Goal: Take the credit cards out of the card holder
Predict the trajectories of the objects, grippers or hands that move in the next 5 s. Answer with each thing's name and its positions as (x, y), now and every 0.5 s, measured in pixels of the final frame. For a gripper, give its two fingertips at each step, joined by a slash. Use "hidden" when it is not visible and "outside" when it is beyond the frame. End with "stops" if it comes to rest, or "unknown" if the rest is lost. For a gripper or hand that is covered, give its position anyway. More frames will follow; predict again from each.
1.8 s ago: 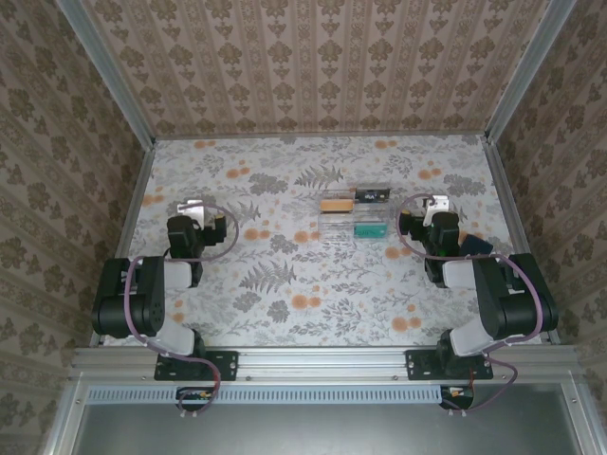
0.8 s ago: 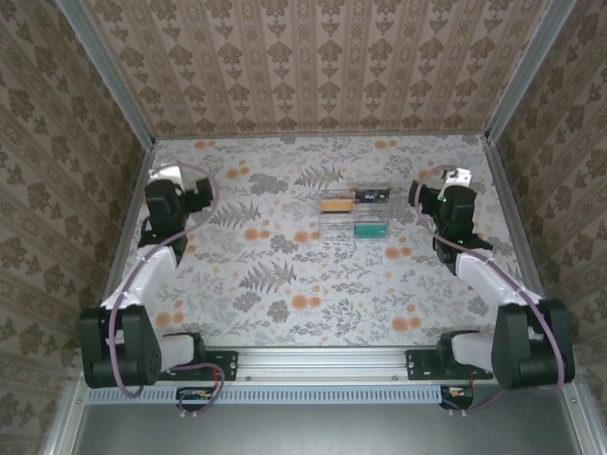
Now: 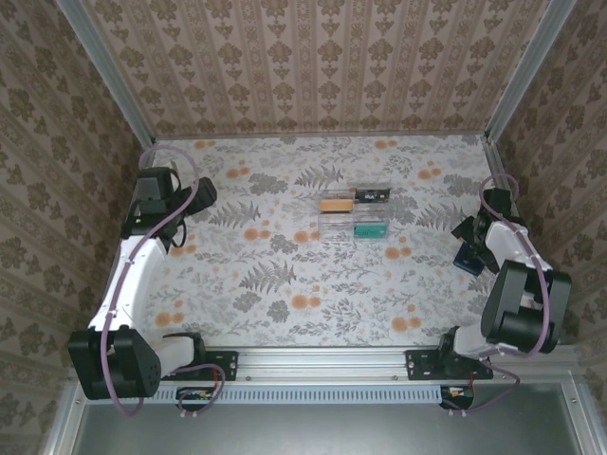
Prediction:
dark blue card holder: (470, 259) (459, 257) (436, 265) (411, 282) (405, 286) (405, 286) (405, 286) (395, 288) (351, 291) (338, 290) (335, 288)
robot's left gripper: (174, 202)/(206, 188) (182, 201)/(213, 188) (184, 200)/(215, 188) (187, 201)/(219, 189) (196, 210)/(228, 200) (204, 219)/(237, 211) (209, 220)/(242, 212) (211, 214)/(243, 206) (209, 213)/(242, 205) (209, 223)/(241, 215) (211, 226)/(243, 218)
robot's right gripper: (465, 237)/(491, 262) (457, 247)/(475, 262) (431, 255)/(448, 265) (391, 284)/(410, 290) (329, 291)/(349, 292) (358, 271)/(383, 276) (394, 268)/(426, 280) (390, 272)/(412, 279) (339, 279)/(362, 281) (326, 275)/(352, 275) (331, 276)/(348, 273)

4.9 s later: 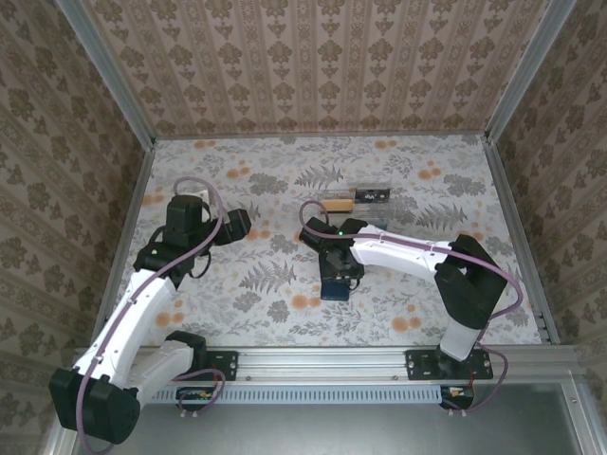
dark blue card holder: (335, 288) (335, 288) (335, 288) (316, 282) (314, 278) (315, 275) (323, 274) stops
robot's left gripper: (211, 226)/(243, 218) (212, 227)/(244, 219) (219, 229)/(249, 221) (257, 245)/(265, 242) (251, 245)/(268, 238) (251, 245)/(270, 239) (266, 247)/(280, 243) (295, 266)/(308, 263) (306, 274)/(321, 272) (316, 270)/(330, 268) (319, 270)/(332, 268)
robot's right gripper: (331, 275)/(349, 273) (333, 279)/(347, 277) (342, 279)/(342, 279) (326, 271)/(326, 270) (309, 255)/(310, 255) (351, 265)/(351, 265) (364, 273)/(365, 273) (365, 276)/(366, 276) (364, 276)/(365, 276) (364, 276)/(368, 276) (349, 272)/(357, 274)

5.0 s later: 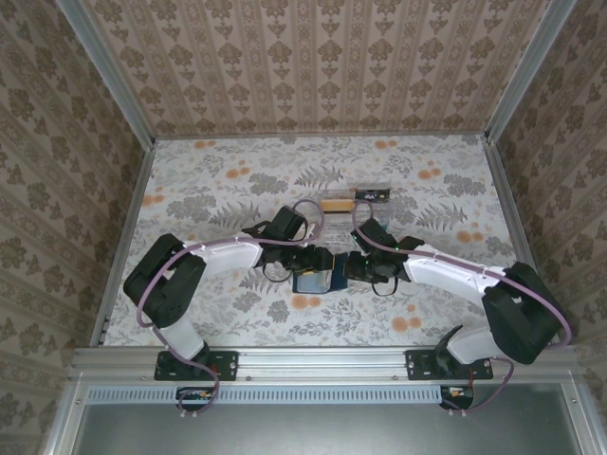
robot's left gripper: (319, 270)/(332, 268) (310, 263)/(325, 260) (298, 267)/(314, 263) (303, 270)/(320, 266) (314, 269)/(331, 265) (332, 263)/(347, 260) (340, 267)/(355, 265) (333, 262)/(349, 259) (317, 251)/(333, 247) (297, 260)/(308, 257) (298, 266)/(305, 264)
robot's right gripper: (349, 272)/(358, 273) (355, 281)/(360, 282) (354, 280)/(359, 281) (354, 280)/(359, 281) (354, 280)/(359, 280) (362, 269)/(369, 271) (367, 272)/(375, 275) (348, 279)/(352, 280) (340, 273)/(344, 274) (329, 259)/(335, 260) (334, 266)/(339, 266)

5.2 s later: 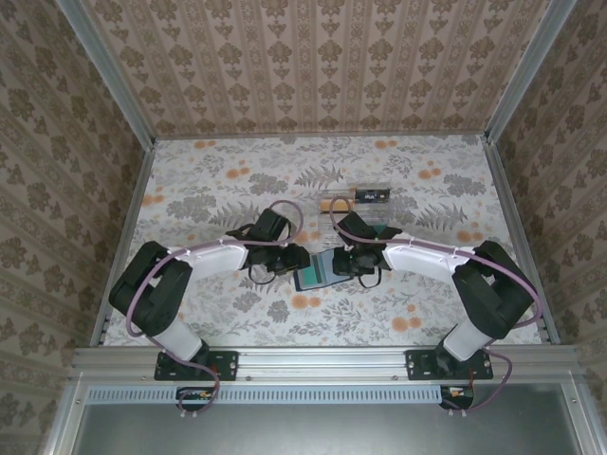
robot's left gripper: (298, 267)/(307, 265) (301, 268)/(313, 265) (306, 268)/(319, 264) (314, 266)/(326, 263) (313, 264)/(325, 261) (303, 268)/(308, 267) (303, 273)/(306, 272) stops
robot's right gripper: (337, 269)/(342, 269) (340, 275)/(345, 275) (339, 275)/(345, 275) (339, 274)/(345, 275) (338, 270)/(345, 270) (329, 269)/(334, 270) (327, 273)/(332, 274) (325, 271)/(329, 272) (332, 271)/(332, 271) (331, 269)/(338, 271) (327, 268)/(332, 270)

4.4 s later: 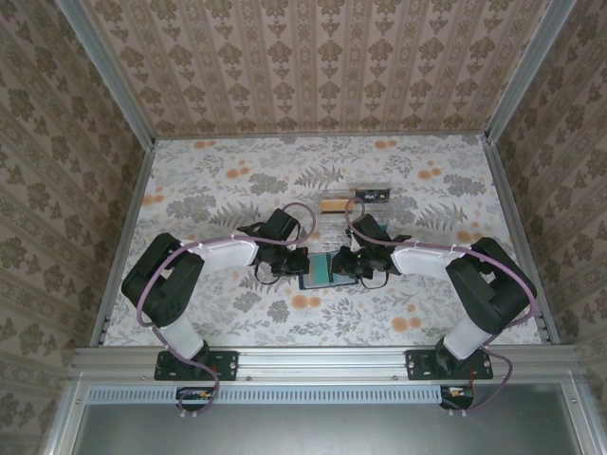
teal credit card: (322, 268) (320, 268) (327, 268) (338, 268) (348, 253) (354, 230) (360, 227) (366, 231) stops
robot's left gripper: (306, 272)/(306, 272) (306, 271)/(306, 271) (307, 271)/(307, 271) (306, 271)/(306, 271) (300, 261)/(301, 261) (271, 219)/(295, 216) (251, 207)/(279, 202) (247, 211)/(275, 205) (244, 210)/(272, 204) stops
robot's right gripper: (333, 269)/(337, 271) (328, 268)/(333, 270) (332, 268)/(332, 268) (346, 266)/(346, 266) (356, 250)/(357, 250) (360, 229)/(361, 229) (366, 232)/(366, 231) (373, 225)/(373, 224) stops

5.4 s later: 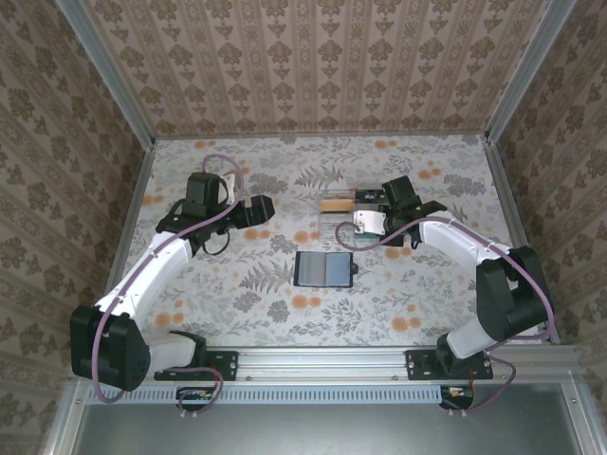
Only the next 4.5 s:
robot's left gripper: (243, 214)/(270, 207) (243, 214)/(270, 208) (242, 215)/(269, 209) (241, 216)/(268, 209) (241, 217)/(268, 210) (241, 217)/(267, 211) (241, 218)/(267, 211) (241, 218)/(267, 211) (243, 219)/(269, 212) (266, 234)/(285, 229)
robot's right gripper: (379, 229)/(379, 228) (380, 230)/(380, 230) (375, 233)/(375, 228) (373, 228)/(374, 221) (373, 225)/(375, 217) (369, 230)/(373, 215) (369, 236)/(372, 221) (370, 225)/(374, 211) (371, 220)/(379, 206) (352, 227)/(359, 222)

